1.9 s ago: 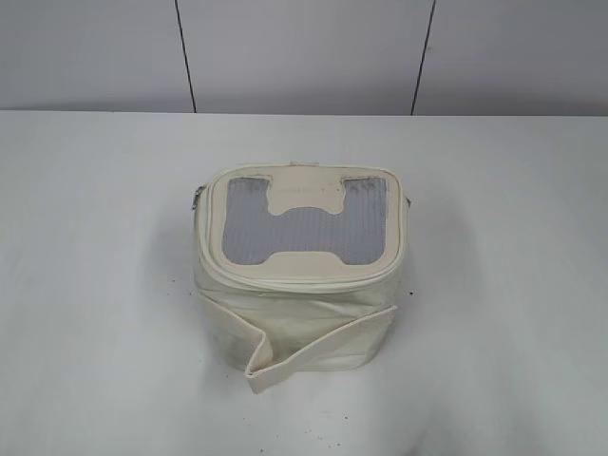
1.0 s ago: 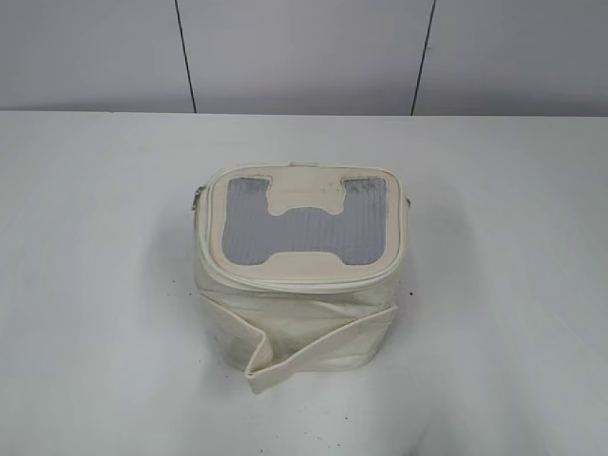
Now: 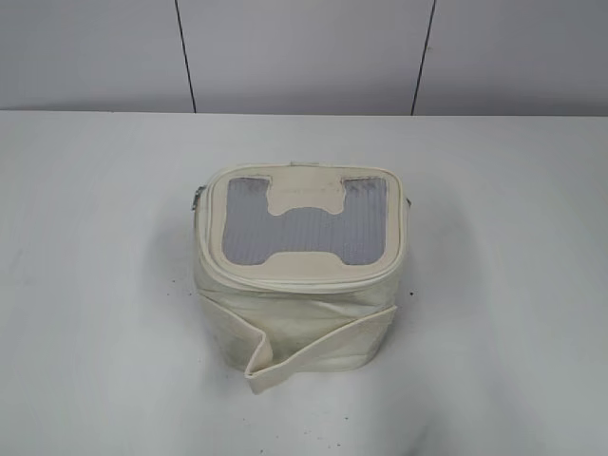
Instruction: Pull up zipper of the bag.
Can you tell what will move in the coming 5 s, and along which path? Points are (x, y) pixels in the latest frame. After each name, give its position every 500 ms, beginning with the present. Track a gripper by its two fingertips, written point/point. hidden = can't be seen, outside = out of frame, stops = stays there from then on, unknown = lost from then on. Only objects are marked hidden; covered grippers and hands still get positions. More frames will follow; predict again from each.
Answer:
robot's left gripper: outside outside outside (52, 190)/(80, 194) (121, 179)/(144, 180) (125, 155)/(148, 156) (130, 194)/(151, 206) (116, 184)/(139, 212) (154, 155)/(165, 203) (181, 178)/(185, 228) (189, 191)/(190, 206)
robot's right gripper: outside outside (496, 132)/(541, 100) (382, 79)/(406, 51) (253, 122)/(268, 94) (244, 171)/(257, 148) (244, 175)/(247, 170) stops

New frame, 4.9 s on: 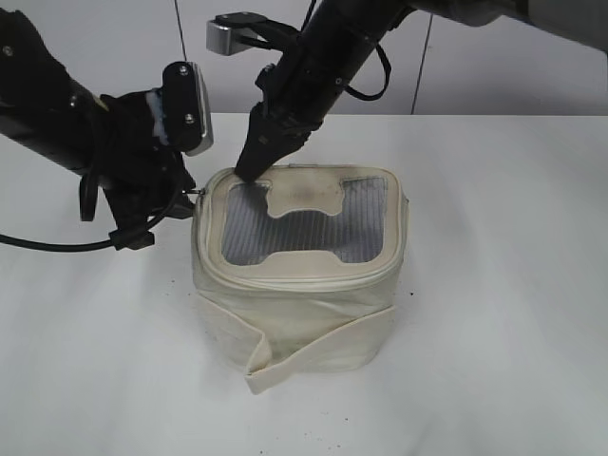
metal ring zipper pull: (188, 199) (186, 205) (183, 211) (182, 237) (212, 290) (276, 302) (334, 315) (318, 317) (322, 316) stops
robot's left gripper: (189, 186)/(191, 211) (180, 217)/(180, 217) (167, 230)/(167, 230) (166, 259)/(166, 259) (199, 321)/(199, 321) (336, 325)/(336, 325) (327, 334)/(331, 340) (254, 222)/(277, 254) (186, 99)/(215, 116) (296, 101)/(321, 114) (337, 159)/(359, 167)
robot's right gripper: (246, 174)/(248, 172) (247, 174)/(248, 172) (248, 174)/(249, 172) (249, 174)/(250, 173) (249, 174)/(251, 173) (250, 174)/(252, 173) (250, 174)/(252, 173) (256, 170)/(278, 159) (341, 104)/(366, 97) (431, 127)/(461, 125) (456, 215)/(488, 214)

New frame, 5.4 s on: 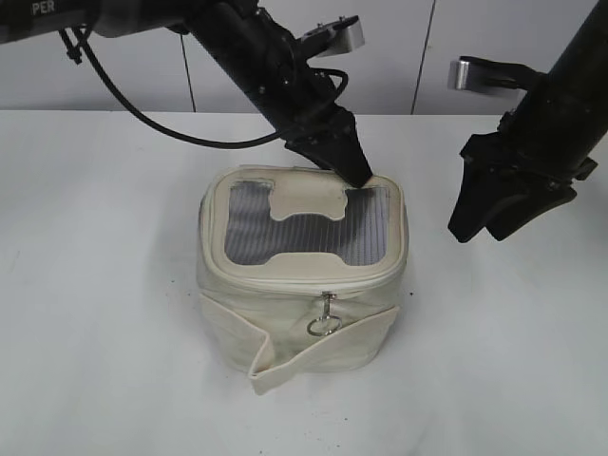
robot's right gripper: (457, 232)/(490, 232) (446, 247)/(471, 243) (405, 256)/(422, 242) (389, 240)/(405, 224) (397, 242)/(397, 242) (420, 248)/(420, 248) (422, 261)/(422, 261) (424, 256)/(424, 256) (416, 248)/(417, 247) (402, 250)/(407, 246) (399, 253)/(415, 238)

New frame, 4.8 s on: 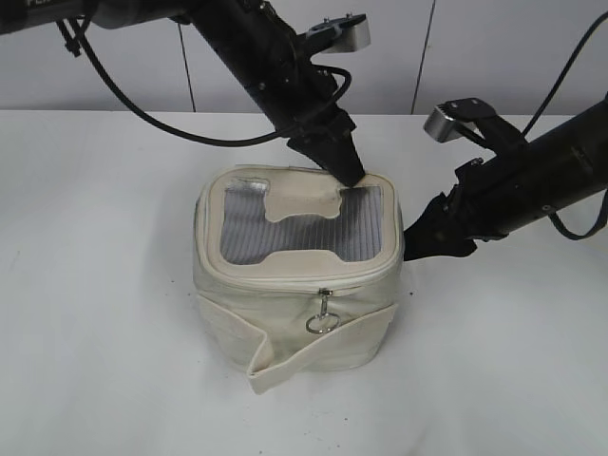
metal ring zipper pull: (323, 314) (323, 314) (323, 314) (323, 314) (323, 315) (323, 318) (322, 320) hidden hidden (291, 323) (289, 321)
metal ring zipper pull: hidden hidden hidden (407, 235) (409, 249) (409, 264) (368, 303) hidden hidden (313, 330) (313, 330)
robot's left gripper: (349, 176)/(351, 177) (349, 176)/(351, 177) (349, 176)/(351, 177) (349, 176)/(351, 177) (349, 176)/(351, 177) (349, 177)/(351, 177) (350, 178)/(351, 179) (348, 180)/(350, 181) (344, 171)/(348, 172) (259, 36)/(284, 49) outside
robot's right gripper: (399, 251)/(414, 240) (391, 241)/(404, 223) (389, 244)/(389, 244) (419, 244)/(419, 244) (424, 256)/(424, 255) (424, 280)/(424, 280) (419, 361)/(419, 360) (264, 382)/(264, 381) (273, 369)/(304, 342) (448, 206)/(514, 192) outside

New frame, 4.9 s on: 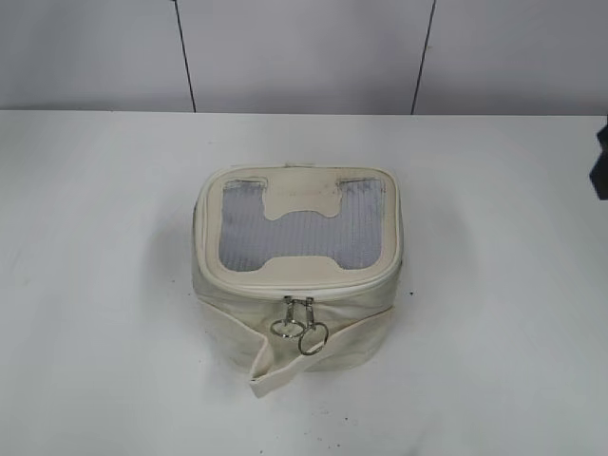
robot's right gripper: (606, 187)/outside outside outside stops

